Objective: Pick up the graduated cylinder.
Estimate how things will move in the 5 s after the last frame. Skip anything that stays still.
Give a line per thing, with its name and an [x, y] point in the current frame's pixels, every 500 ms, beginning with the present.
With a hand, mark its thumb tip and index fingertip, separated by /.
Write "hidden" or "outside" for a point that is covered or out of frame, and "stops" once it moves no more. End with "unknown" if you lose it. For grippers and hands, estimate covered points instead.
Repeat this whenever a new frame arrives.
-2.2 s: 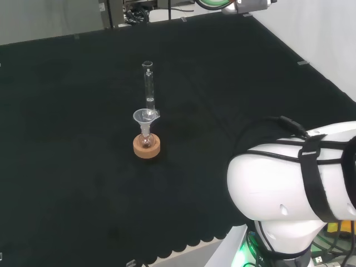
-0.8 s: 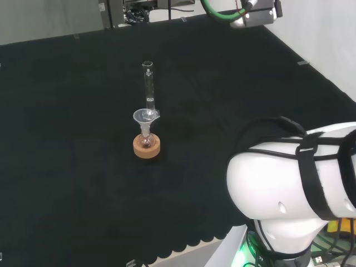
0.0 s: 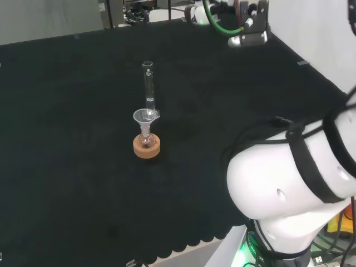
black and white robot hand: [185, 13]/[192, 2] [179, 38]/[184, 21] [173, 53]/[179, 37] [174, 61]/[180, 42] [173, 73]/[177, 51] [165, 87]/[167, 65] [160, 92]/[160, 71] [159, 94]/[157, 73] [158, 94]/[154, 74] [156, 94]/[152, 73] [154, 93]/[149, 72]

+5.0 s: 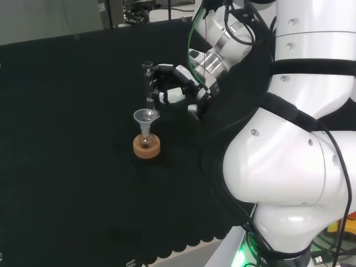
black and white robot hand: [154, 93]/[149, 72] [150, 94]/[143, 73] [147, 96]/[141, 75] [146, 96]/[140, 75] stops

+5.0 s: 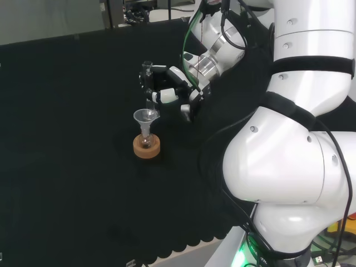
black and white robot hand: [146, 93]/[141, 77] [145, 92]/[141, 80] [144, 92]/[141, 82] [142, 91]/[141, 84] [140, 92]/[136, 84] [139, 93]/[133, 84] [142, 94]/[137, 80] [144, 95]/[139, 81] [144, 95]/[139, 81] [145, 93]/[140, 80] [146, 89]/[142, 75]

